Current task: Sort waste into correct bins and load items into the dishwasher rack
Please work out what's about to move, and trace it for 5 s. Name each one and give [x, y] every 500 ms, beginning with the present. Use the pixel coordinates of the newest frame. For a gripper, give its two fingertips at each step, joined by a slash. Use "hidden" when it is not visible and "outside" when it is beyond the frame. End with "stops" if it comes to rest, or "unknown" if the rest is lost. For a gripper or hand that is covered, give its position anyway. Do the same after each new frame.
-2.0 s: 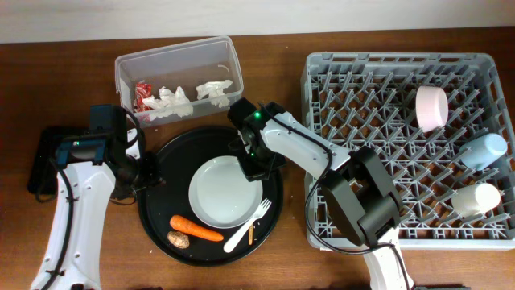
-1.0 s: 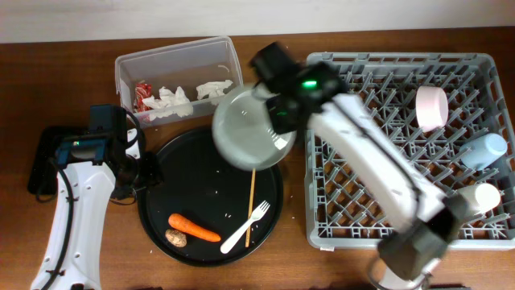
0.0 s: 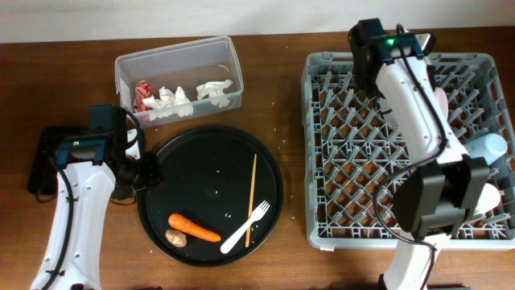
white plate: [398, 98] [397, 100] [395, 105] [384, 105] [372, 104] stops
orange carrot: [194, 228] [194, 228] [194, 228] [194, 228] [194, 228] [194, 228] [196, 228] [200, 220] [161, 178] [79, 173] [85, 173]
robot's left gripper: [140, 187]/[161, 179] [140, 187]/[161, 178] [140, 187]/[161, 179] [140, 187]/[161, 179] [138, 188]/[163, 178] [143, 195]/[172, 182] [188, 245]/[218, 218] [192, 218]/[198, 211] [146, 161]/[153, 154] [65, 175]/[68, 167] [69, 180]/[77, 161]
robot's right gripper: [430, 91]/[430, 91] [370, 99]/[383, 98] [457, 102]/[457, 102] [396, 103]/[397, 103] [385, 110]/[397, 111] [358, 132]/[380, 130] [354, 134]/[375, 132] [354, 136]/[376, 134] stops

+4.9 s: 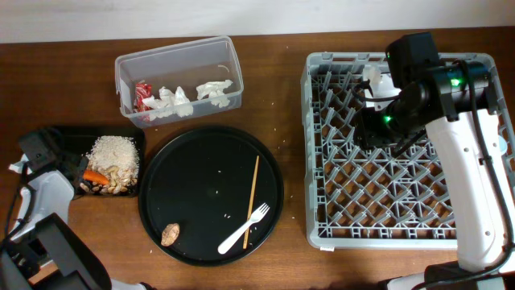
brown food lump: [170, 234] [170, 234] [170, 234] [177, 239] [183, 244] [191, 248] [205, 249] [225, 249] [227, 247] [224, 243] [213, 222]
white plastic fork: [244, 228] [244, 228] [244, 228] [251, 218] stops
wooden chopstick: [251, 202] [251, 202] [251, 202] [252, 191] stops
robot's left gripper: [66, 183]/[75, 163] [144, 189]/[159, 175] [163, 230]/[185, 219] [169, 235]/[189, 226] [170, 239]/[188, 231] [181, 245]/[204, 237] [187, 246]/[210, 237] [206, 243]/[206, 243] [212, 236]/[235, 235] [218, 245]/[242, 251] [219, 230]/[227, 231]

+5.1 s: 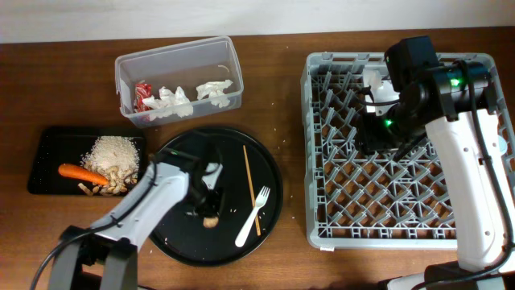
brown food lump: [211, 217] hidden hidden [86, 159] [86, 159] [86, 159] hidden hidden hidden hidden hidden
white plastic fork: [253, 216] [253, 216] [253, 216] [253, 216] [244, 216] [221, 217] [220, 217] [228, 215] [236, 213] [247, 209] [254, 194]
wooden chopstick: [252, 190] [252, 190] [252, 190] [252, 190] [244, 191] [221, 195] [216, 197] [220, 197] [225, 197] [232, 197] [236, 194]
round black tray: [211, 196] [211, 196] [211, 196] [211, 196] [211, 196] [211, 196] [212, 196] [214, 196] [217, 196] [224, 198] [224, 198]
robot's left gripper: [210, 218]/[218, 219] [94, 151]/[101, 146] [80, 163]/[98, 147] [220, 175]/[246, 179] [241, 206]/[262, 213] [183, 185]/[205, 185] [107, 197]/[140, 170] stops
robot's right gripper: [357, 147]/[378, 145] [357, 147]/[378, 145] [357, 148]/[379, 146] [357, 148]/[379, 146] [357, 148]/[379, 146] [357, 149]/[379, 147] [241, 179]/[265, 162] [203, 205]/[226, 193] [225, 207]/[231, 204] [237, 209]/[244, 205] [241, 196]/[241, 196]

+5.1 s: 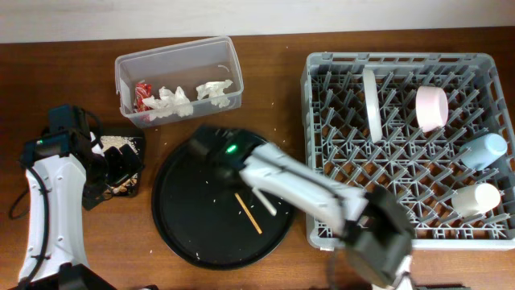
white plastic fork: [255, 192] [349, 157] [345, 165] [341, 174] stops
wooden chopstick: [237, 194] [237, 194] [237, 194] [237, 194] [278, 173] [327, 159] [348, 170] stops
robot's left gripper: [106, 196]/[140, 169] [106, 196]/[140, 169] [106, 196]/[140, 169] [106, 196]/[140, 169] [106, 196]/[140, 169] [106, 196]/[140, 169] [106, 196]/[140, 169] [157, 170]/[197, 171] [114, 196]/[161, 189] [112, 205]/[159, 197] [112, 205]/[159, 197]
robot's right gripper: [245, 182]/[245, 182] [353, 154]/[353, 154] [328, 143]/[346, 145] [230, 199]/[248, 189] [245, 200]/[246, 200] [340, 155]/[340, 155] [342, 167]/[356, 167] [344, 129]/[384, 129] [374, 171]/[421, 171] [377, 199]/[424, 199] [371, 170]/[415, 167]

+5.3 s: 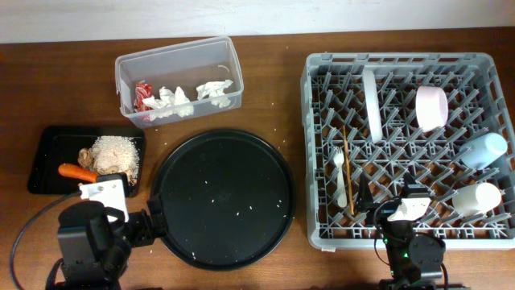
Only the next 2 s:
robot's left gripper: [112, 205]/[159, 197] [112, 205]/[159, 197] [117, 191]/[163, 187] [129, 184]/[174, 185] [129, 184]/[174, 185]

